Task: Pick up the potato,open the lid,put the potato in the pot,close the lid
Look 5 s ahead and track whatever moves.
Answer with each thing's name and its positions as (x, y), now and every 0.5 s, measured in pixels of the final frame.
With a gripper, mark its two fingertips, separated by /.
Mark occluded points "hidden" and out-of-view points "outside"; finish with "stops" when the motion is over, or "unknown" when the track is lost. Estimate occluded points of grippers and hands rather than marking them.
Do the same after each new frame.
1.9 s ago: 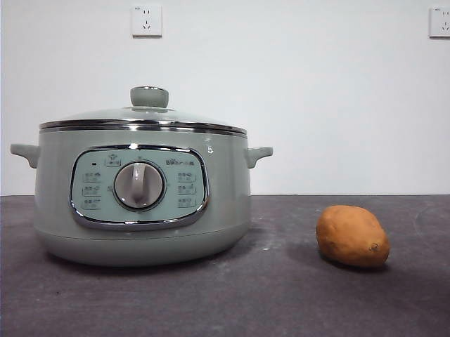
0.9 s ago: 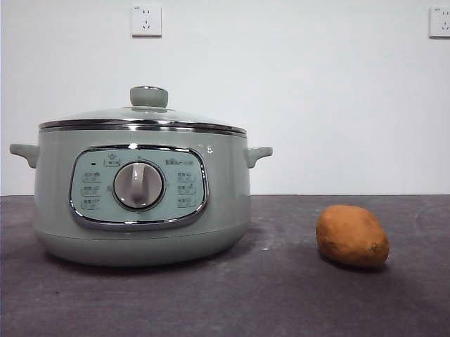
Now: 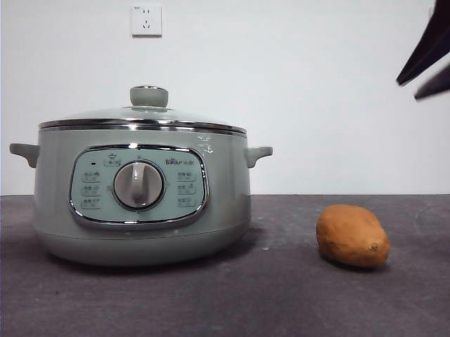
orange-brown potato: (352, 236) (352, 236) (355, 235) (384, 203) (408, 123) (412, 120) (410, 118) (297, 73) hidden hidden hidden
left gripper: outside outside outside outside (91, 73)/(125, 47) (134, 96)/(174, 91) (134, 103)/(172, 101) outside outside outside outside
right gripper: (399, 85)/(416, 98) (321, 150)/(396, 168) (313, 243)/(389, 240) (343, 212)/(412, 205) (364, 133)/(430, 122) (369, 132)/(434, 120) (368, 128)/(432, 118) (264, 75)/(322, 83) (164, 122)/(216, 130) (126, 179)/(185, 183) (148, 120)/(206, 131)

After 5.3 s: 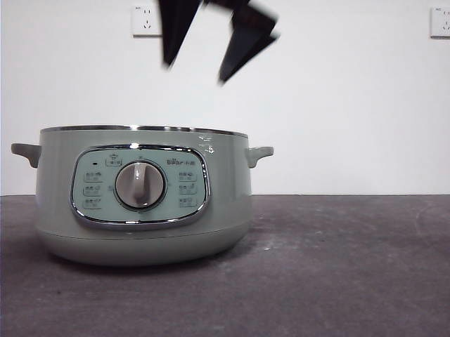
glass pot lid with knob: hidden (116, 6) (122, 35) (131, 64) (140, 78) (144, 103) (143, 114) stops
left gripper: outside outside outside (119, 44)/(159, 41) (128, 60)/(167, 56) (135, 87)/(172, 85) (136, 104)/(173, 103) (136, 104)/(173, 103) (132, 70)/(174, 61) (125, 20)/(174, 2) outside

